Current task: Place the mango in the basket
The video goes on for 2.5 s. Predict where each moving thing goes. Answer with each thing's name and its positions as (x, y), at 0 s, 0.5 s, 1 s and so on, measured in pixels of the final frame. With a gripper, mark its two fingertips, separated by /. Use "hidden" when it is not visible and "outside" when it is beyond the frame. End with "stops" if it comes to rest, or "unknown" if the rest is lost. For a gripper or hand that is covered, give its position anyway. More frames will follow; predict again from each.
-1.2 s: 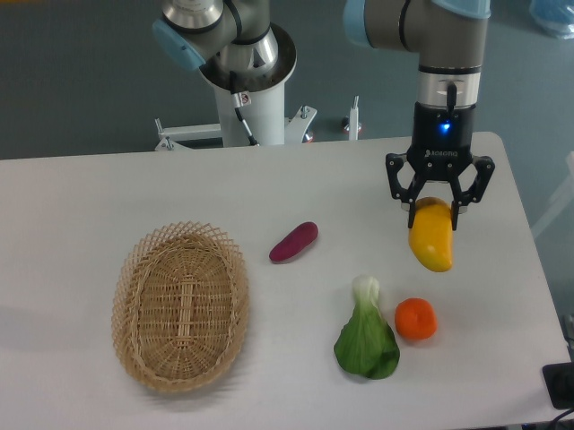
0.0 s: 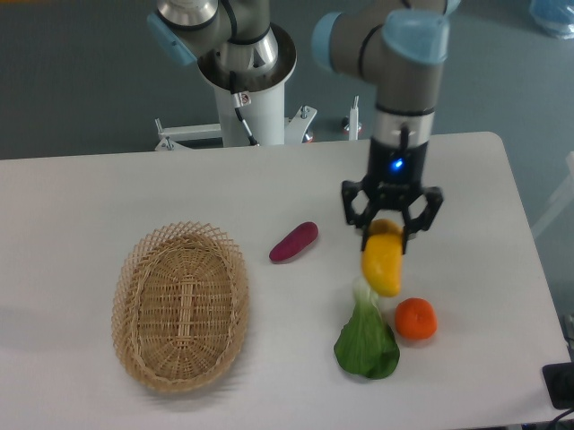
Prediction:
yellow mango: (382, 258) (272, 294) (185, 313) (183, 315) (182, 317) (180, 319)
gripper: (397, 254)/(365, 251) (293, 288)/(263, 285) (202, 307)/(175, 299) (195, 314)/(166, 302) (205, 319)/(159, 300) (228, 318)/(182, 301)

